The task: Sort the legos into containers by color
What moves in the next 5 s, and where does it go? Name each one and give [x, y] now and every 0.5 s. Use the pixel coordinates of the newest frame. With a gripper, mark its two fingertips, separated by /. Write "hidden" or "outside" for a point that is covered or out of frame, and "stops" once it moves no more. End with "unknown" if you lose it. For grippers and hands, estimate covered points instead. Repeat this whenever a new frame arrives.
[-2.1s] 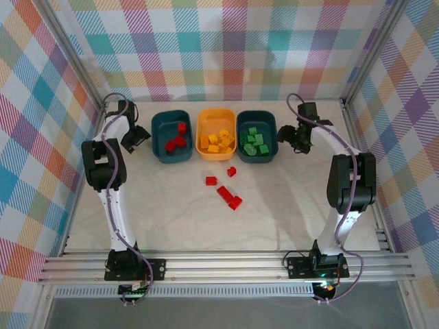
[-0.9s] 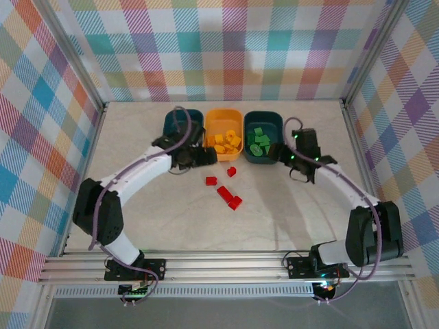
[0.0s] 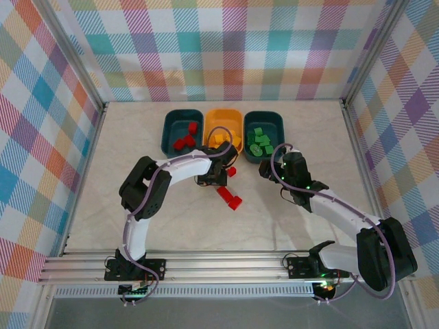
robot's left gripper: [205, 181]/[219, 182] [206, 179]/[215, 179] [180, 134]/[189, 131] [175, 136]/[192, 131] [225, 166]/[243, 171] [225, 171]/[240, 177] [229, 169]/[238, 174] [227, 174]/[231, 176] [190, 130]/[195, 130] [175, 137]/[187, 135] [194, 154]/[212, 150]

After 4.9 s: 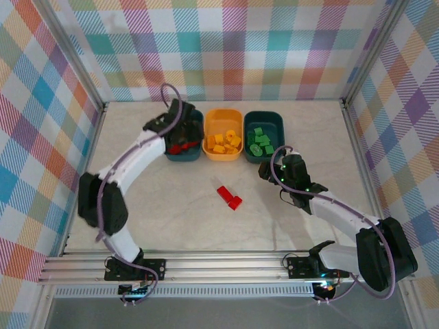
long red lego: [225, 194] [225, 194] [225, 194] [221, 189] [200, 163] [180, 138] stops
robot's left gripper: [181, 137]/[199, 134] [210, 197]/[226, 188] [218, 198]/[231, 189] [221, 196]/[228, 191] [206, 169]/[212, 165] [167, 133]/[173, 129] [176, 135]/[184, 130] [186, 142]/[203, 138] [225, 193]/[241, 204] [233, 196]/[238, 200] [207, 162]/[213, 163]
robot's right gripper: [263, 166]/[279, 170] [263, 166]/[279, 170] [263, 167]/[279, 171] [264, 165]/[280, 169] [258, 166]/[273, 168] [238, 174]/[256, 172] [241, 170]/[260, 169] [251, 164]/[273, 165] [269, 163]/[291, 170] stops

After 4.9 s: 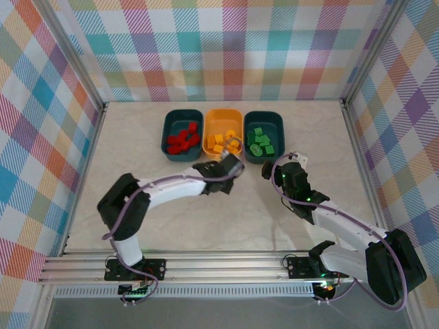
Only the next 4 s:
robot's left gripper: [219, 176]/[224, 179] [182, 123]/[188, 122] [175, 131]/[189, 128] [159, 143]/[185, 137] [152, 153]/[178, 149] [137, 168]/[161, 166] [136, 166]/[159, 163] stops
robot's right gripper: [269, 163]/[292, 170] [267, 165]/[289, 172] [266, 165]/[288, 172] [263, 162]/[285, 167] [254, 159]/[277, 158] [257, 166]/[280, 156] [282, 163]/[307, 158] [291, 155]/[314, 155] [290, 156]/[312, 155]

